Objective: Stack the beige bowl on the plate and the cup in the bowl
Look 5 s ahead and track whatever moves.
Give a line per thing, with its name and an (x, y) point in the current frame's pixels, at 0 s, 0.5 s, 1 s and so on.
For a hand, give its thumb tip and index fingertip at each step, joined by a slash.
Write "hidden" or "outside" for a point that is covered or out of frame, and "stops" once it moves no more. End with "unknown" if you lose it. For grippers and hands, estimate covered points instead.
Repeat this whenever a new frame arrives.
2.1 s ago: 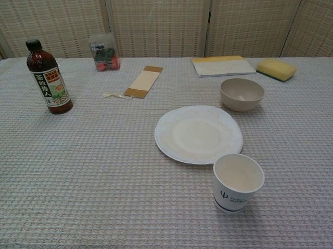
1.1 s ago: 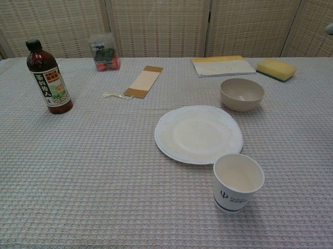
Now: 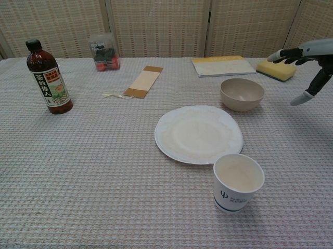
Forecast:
beige bowl: (242, 94) (242, 94) (242, 94) (242, 94) (242, 94) (242, 94) (241, 92) (230, 92) (214, 109) (206, 120) (209, 123)
five-fingered robot hand: (291, 104)/(268, 60) (272, 101)/(253, 62) (255, 99)/(239, 63) (245, 105)/(231, 72) (242, 106)/(228, 72) (240, 104)/(228, 71) (236, 98)/(226, 65) (228, 99)/(213, 63) (213, 117)/(194, 78) (208, 131)/(186, 90) (227, 125)/(194, 81)

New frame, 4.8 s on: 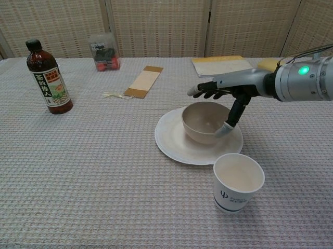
white paper cup: (237, 183) (237, 183) (237, 183) (237, 183) (237, 183) (237, 183) (237, 182) (237, 167) (228, 112) (220, 95) (216, 104)
five-fingered robot hand: (215, 135)/(188, 94) (243, 110)/(203, 62) (265, 155)/(202, 100) (281, 188)/(204, 128) (286, 203)/(208, 140) (276, 207)/(208, 150) (260, 199)/(212, 162) (254, 179)/(218, 152) (241, 119)/(214, 93) (229, 99)/(208, 75) (223, 107)/(205, 85)

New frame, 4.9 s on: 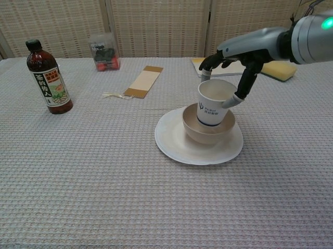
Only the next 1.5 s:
white paper cup: (215, 103) (216, 109) (211, 115) (209, 115)
five-fingered robot hand: (223, 106)/(204, 84) (222, 112)/(206, 92) (227, 117)/(202, 83) (265, 94)/(224, 44)

